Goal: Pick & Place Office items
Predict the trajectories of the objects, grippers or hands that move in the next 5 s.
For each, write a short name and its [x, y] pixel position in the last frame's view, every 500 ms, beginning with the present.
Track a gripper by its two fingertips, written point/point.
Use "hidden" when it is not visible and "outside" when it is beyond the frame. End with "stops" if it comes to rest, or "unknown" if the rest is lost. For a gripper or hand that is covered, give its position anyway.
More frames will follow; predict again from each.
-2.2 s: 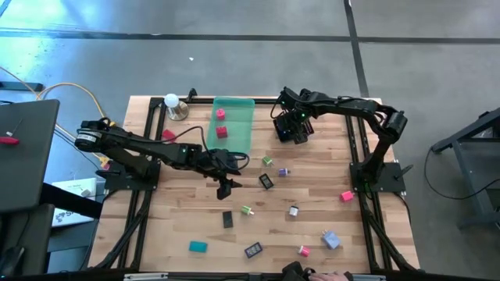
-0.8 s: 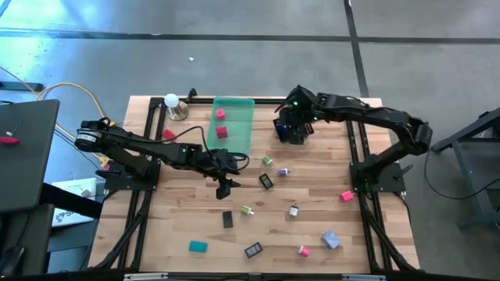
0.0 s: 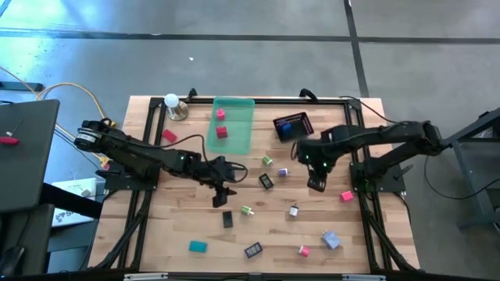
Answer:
robot's right gripper: [313, 180]/[314, 176] [312, 188]/[313, 184] [309, 189]/[311, 181] [310, 202]/[314, 186] [329, 196]/[332, 181] [347, 198]/[351, 183] [344, 198]/[342, 183] [347, 201]/[345, 187] [353, 200]/[349, 186] [348, 203]/[343, 190] [349, 204]/[348, 197]

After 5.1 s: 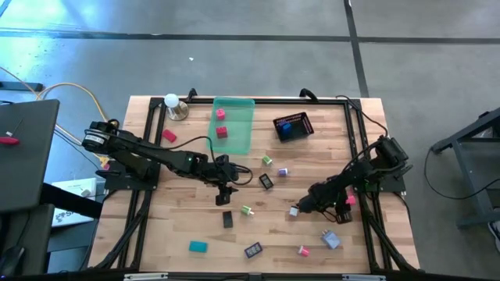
pink plug charger: [349, 200] hidden hidden [286, 202] [285, 195] [284, 192] [284, 191] [287, 186] [279, 176] [275, 176] [272, 177]
robot's left gripper: [238, 179]/[238, 190] [239, 179]/[239, 190] [246, 181]/[246, 193] [248, 190]/[247, 203] [245, 188]/[247, 199] [253, 171]/[256, 184] [258, 175]/[260, 187] [262, 175]/[260, 186] [264, 175]/[262, 186] [265, 173]/[262, 188] [269, 171]/[267, 187]
robot's right gripper: [349, 204]/[348, 197] [324, 198]/[323, 191] [289, 201]/[289, 193] [279, 209]/[279, 200] [289, 199]/[286, 189] [286, 198]/[283, 189] [286, 198]/[283, 189] [291, 193]/[289, 183] [282, 182]/[280, 172] [279, 182]/[277, 172] [275, 182]/[273, 172]

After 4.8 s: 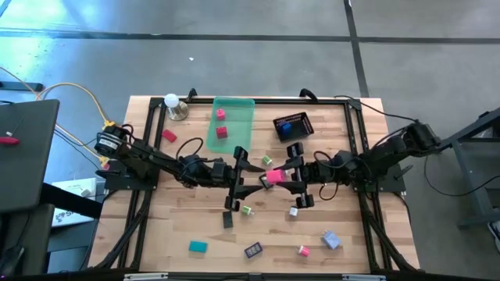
pink plug charger: [273, 176] [269, 178] [268, 177] [268, 176] [268, 176] [267, 172] [252, 136] hidden hidden [230, 112] [230, 113]
robot's left gripper: [266, 171]/[264, 186] [269, 171]/[267, 187] [269, 168]/[268, 184] [269, 170]/[269, 181] [270, 171]/[269, 182] [267, 176]/[267, 187] [247, 132]/[250, 141] [233, 99]/[238, 103] [231, 102]/[236, 105] [226, 109]/[232, 111] [226, 112]/[231, 114]
robot's right gripper: [277, 182]/[275, 172] [270, 184]/[268, 174] [270, 184]/[268, 174] [269, 183]/[268, 173] [268, 183]/[266, 173] [268, 190]/[276, 163] [275, 183]/[287, 163] [272, 183]/[284, 163] [270, 186]/[280, 165] stops

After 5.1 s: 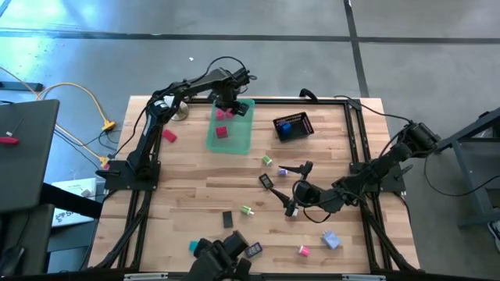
robot's left gripper: [226, 111]/[232, 114] [226, 108]/[233, 112] [212, 110]/[220, 116] [214, 126]/[217, 136] [189, 130]/[192, 138] [178, 140]/[183, 146] [171, 141]/[181, 142] [170, 142]/[178, 138] [166, 147]/[174, 141] [168, 140]/[174, 133] [166, 138]/[172, 131]
robot's right gripper: [270, 188]/[278, 167] [270, 188]/[278, 168] [270, 189]/[278, 168] [270, 194]/[276, 173] [271, 195]/[277, 174] [269, 194]/[274, 173] [268, 197]/[273, 175] [268, 199]/[272, 178] [271, 209]/[273, 187] stops

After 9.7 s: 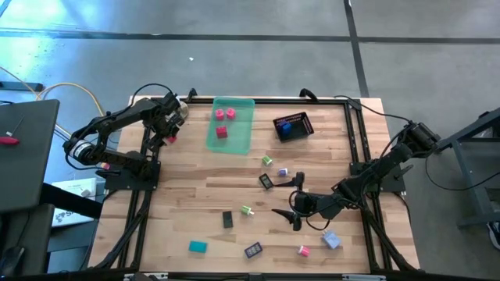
robot's left gripper: [165, 144]/[172, 138] [165, 144]/[173, 138] [169, 145]/[177, 140] [173, 146]/[181, 142] [173, 146]/[181, 142] [171, 140]/[179, 136] [170, 141]/[178, 137] [168, 142]/[177, 138] stops

